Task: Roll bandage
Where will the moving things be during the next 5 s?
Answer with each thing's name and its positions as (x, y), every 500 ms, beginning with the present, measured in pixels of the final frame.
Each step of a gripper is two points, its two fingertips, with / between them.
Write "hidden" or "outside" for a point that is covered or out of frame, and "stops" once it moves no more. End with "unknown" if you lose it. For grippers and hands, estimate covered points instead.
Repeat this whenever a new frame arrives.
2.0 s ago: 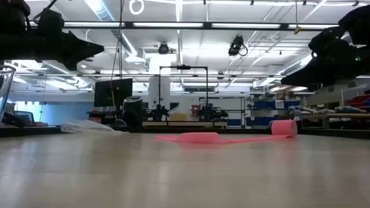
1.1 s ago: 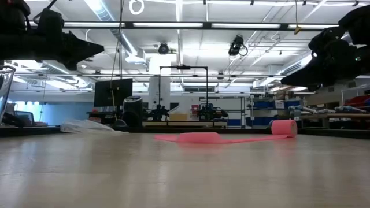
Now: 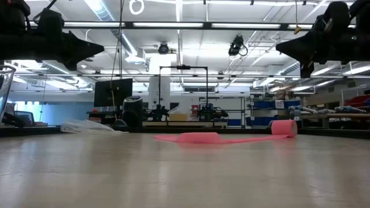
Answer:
pink bandage roll: (234, 137) (234, 137) (234, 137) (234, 137) (234, 137) (234, 137) (234, 137) (230, 136) (199, 124) (209, 133) (209, 137)
robot's left gripper: (103, 49)/(103, 49) (103, 49)/(103, 49) (103, 49)/(103, 49) (103, 49)/(103, 48) (101, 36)/(101, 36) (99, 29)/(99, 29) (101, 35)/(101, 35) (102, 37)/(102, 37) (102, 37)/(102, 37) (102, 41)/(102, 41) (102, 42)/(102, 42)
robot's right gripper: (274, 49)/(274, 50) (246, 55)/(246, 59) (203, 89)/(204, 92) (170, 124)/(175, 126) (169, 132)/(174, 134) (171, 133)/(175, 135) (168, 138)/(171, 139) (161, 131)/(161, 131) (151, 84)/(151, 84) (171, 101)/(171, 102) (165, 88)/(169, 95)

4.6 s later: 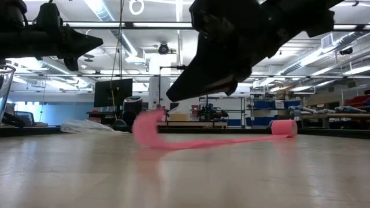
pink bandage roll: (210, 135) (209, 137) (208, 140) (207, 142) (207, 142) (207, 142) (210, 140) (213, 138) (217, 136) (211, 117) (205, 97)
robot's left gripper: (103, 42)/(103, 42) (102, 42)/(102, 42) (102, 47)/(102, 47) (103, 48)/(102, 48) (103, 49)/(103, 49) (103, 50)/(103, 49) (103, 50)/(103, 49) (103, 50)/(103, 49) (102, 47)/(102, 46) (100, 33)/(97, 29) (118, 2)/outside
robot's right gripper: (171, 98)/(172, 100) (164, 91)/(168, 96) (252, 92)/(252, 92) (289, 120)/(291, 121) (275, 114)/(289, 122) (278, 119)/(293, 125) (272, 118)/(286, 124) (273, 120)/(280, 122) (248, 105)/(249, 106) (203, 32)/(204, 33) outside

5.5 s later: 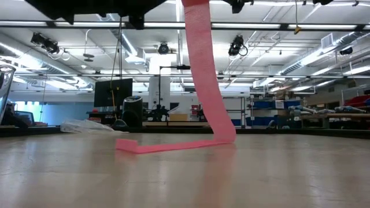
pink bandage roll: (202, 87) (202, 85) (200, 84) (197, 83) (194, 83) (202, 82) (202, 82) (199, 82) (196, 81) (194, 81) (192, 81)

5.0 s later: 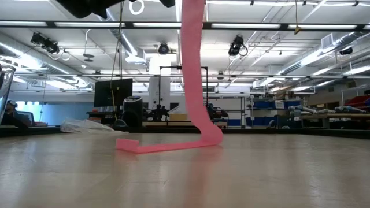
pink bandage roll: (191, 81) (201, 80) (209, 80) (202, 80) (204, 80) (201, 80) (199, 80) (200, 80) (202, 80) stops

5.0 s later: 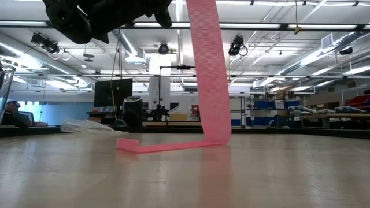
pink bandage roll: (204, 80) (202, 80) (200, 80) (198, 80) (193, 80) (187, 80) (186, 80) (186, 80) (181, 75) (159, 34) (174, 12)
robot's left gripper: outside outside outside outside outside outside outside outside outside outside (179, 3)/(179, 3)
robot's right gripper: outside outside outside outside outside (165, 29)/(169, 40) (141, 123)/(150, 130) (114, 143)/(126, 149) (127, 146)/(128, 146) outside outside

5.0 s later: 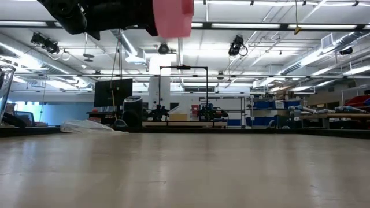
pink bandage roll: (174, 12) (180, 7) (181, 8) (181, 3) hidden (187, 62) (175, 38) (172, 40) (171, 41) (179, 37) (182, 35)
robot's left gripper: (179, 3)/(179, 3) (179, 6)/(179, 6) (180, 15)/(180, 15) outside outside outside outside outside outside outside outside
robot's right gripper: outside outside outside outside outside outside outside (207, 15)/(207, 15) (212, 36)/(212, 37) (193, 69)/(200, 77) (184, 76)/(193, 86)

